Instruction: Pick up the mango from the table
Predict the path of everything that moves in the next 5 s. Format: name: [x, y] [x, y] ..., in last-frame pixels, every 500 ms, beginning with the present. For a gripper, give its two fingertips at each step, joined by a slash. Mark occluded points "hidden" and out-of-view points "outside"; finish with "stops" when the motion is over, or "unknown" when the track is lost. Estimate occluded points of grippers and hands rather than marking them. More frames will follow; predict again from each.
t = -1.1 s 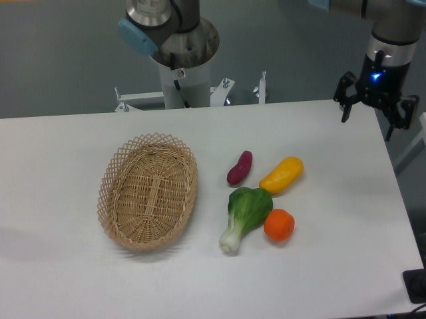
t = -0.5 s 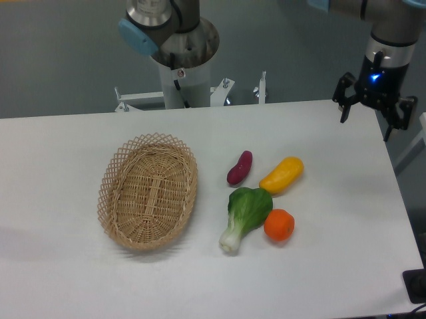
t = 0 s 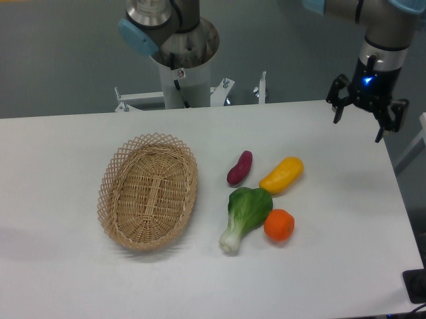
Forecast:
yellow mango: [282, 175] [282, 175] [282, 175] [282, 175] [282, 175] [282, 175] [282, 176] [290, 176] [309, 175] [321, 176] [306, 186]
gripper: [377, 140]/[338, 123] [358, 144]/[325, 126] [332, 154]/[303, 135] [313, 167]/[284, 149] [312, 174]/[283, 156] [304, 176]/[277, 157] [297, 176]/[280, 164] [301, 175]/[288, 165] [329, 171]/[313, 163] [342, 171]/[322, 164] [320, 184]/[299, 178]

